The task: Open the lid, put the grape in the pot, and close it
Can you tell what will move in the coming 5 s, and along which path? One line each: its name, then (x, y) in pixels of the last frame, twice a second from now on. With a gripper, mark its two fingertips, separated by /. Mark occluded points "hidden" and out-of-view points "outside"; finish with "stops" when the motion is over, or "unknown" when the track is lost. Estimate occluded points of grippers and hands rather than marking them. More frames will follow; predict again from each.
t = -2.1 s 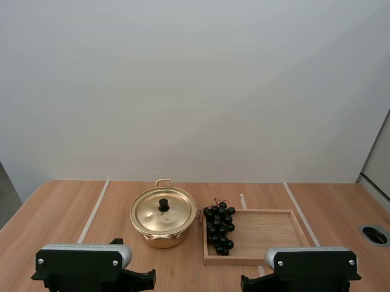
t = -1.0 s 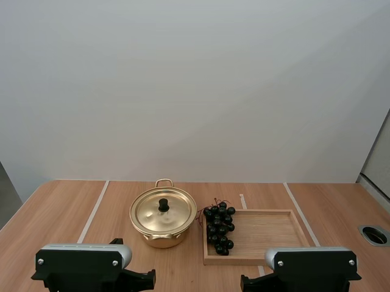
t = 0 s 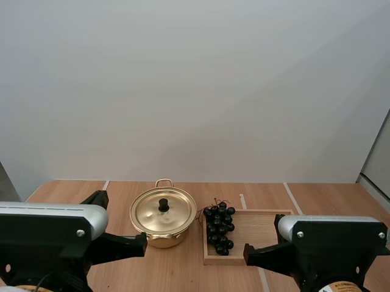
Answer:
gold pot lid with black knob: (163, 210) (163, 210) (163, 210) (163, 210) (163, 210) (163, 210) (163, 210) (163, 210) (162, 210) (162, 193) (164, 152)
robot's left gripper: (103, 201)/(103, 201) (95, 186)/(95, 186) (76, 190)/(118, 192) (87, 201)/(133, 218) (115, 179)/(150, 199) (141, 174)/(165, 189) (153, 186)/(173, 201) (154, 193)/(173, 207) (155, 196)/(173, 210) (162, 205)/(169, 210) (163, 150)/(171, 156)
robot's right gripper: (280, 224)/(280, 224) (288, 199)/(288, 199) (264, 200)/(310, 200) (257, 204)/(303, 202) (234, 218)/(273, 212) (233, 221)/(269, 216) (233, 221)/(269, 215) (233, 221)/(269, 215) (233, 221)/(269, 215) (233, 221)/(269, 215) (225, 220)/(259, 216)

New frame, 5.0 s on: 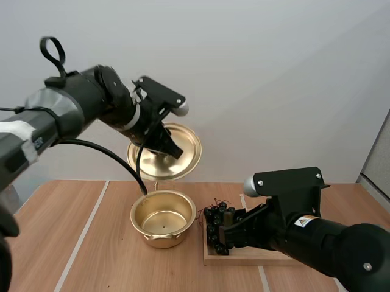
gold pot lid with black knob: (164, 152) (155, 79) (154, 72) (154, 73) (154, 73) (154, 72) (150, 63) (141, 35) (132, 7) (133, 9) (134, 12)
bunch of dark grapes: (219, 228) (219, 228) (219, 228) (220, 227) (220, 225) (222, 218) (218, 198) (194, 197) (169, 196) (166, 205) (163, 214)
robot's left gripper: (163, 150)/(171, 156) (151, 71)/(162, 79) (147, 63)/(160, 72) (147, 64)/(160, 72) (147, 64)/(160, 73) (147, 64)/(160, 73) (144, 51)/(157, 60) outside outside outside outside/(138, 0)
robot's right gripper: (225, 220)/(259, 216) (219, 198)/(249, 199) (209, 215)/(235, 213) (212, 226)/(238, 224) (213, 226)/(230, 224) (217, 221)/(230, 217) (220, 191)/(231, 187) (178, 180)/(188, 175) (165, 194)/(174, 190) (162, 205)/(171, 200) (152, 207)/(174, 196)

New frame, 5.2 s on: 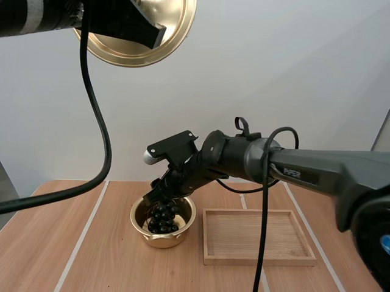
gold pot lid with black knob: (134, 13) (142, 57) (149, 101) (157, 145) (160, 183) (162, 199) (163, 207) stops
robot's left gripper: outside/(138, 1) outside/(130, 14) (141, 75)/(152, 84) (155, 132)/(163, 138) (160, 179)/(166, 185) (164, 197)/(170, 203) (163, 201)/(168, 208) (163, 201)/(168, 208) (158, 198)/(173, 215) (154, 174)/(171, 193) (150, 160)/(150, 161)
robot's right gripper: (153, 197)/(174, 187) (189, 200)/(189, 200) (229, 207)/(229, 206) (250, 214)/(250, 214) (255, 217)/(255, 217) (254, 217)/(254, 217) (252, 217)/(252, 217) (252, 217)/(252, 217) (252, 217)/(252, 217) (249, 216)/(249, 216) (247, 215)/(247, 215)

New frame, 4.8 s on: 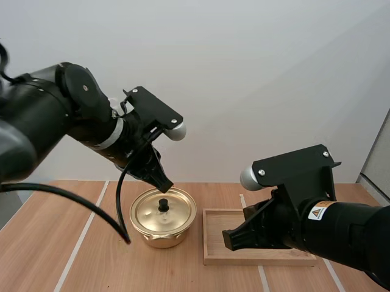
robot's left gripper: (155, 170)/(158, 173) (142, 151)/(142, 151) (138, 134)/(138, 134) (115, 148)/(115, 148) (101, 161)/(101, 161) (97, 170)/(97, 170) (115, 211)/(115, 211) (122, 237)/(122, 237) (120, 247)/(120, 247) stops
robot's right gripper: (247, 215)/(247, 215) (247, 215)/(247, 215) (246, 210)/(247, 210) (276, 167)/(276, 167) (300, 161)/(300, 161) (293, 202)/(293, 202) (281, 245)/(281, 245) (278, 256)/(279, 256) stops

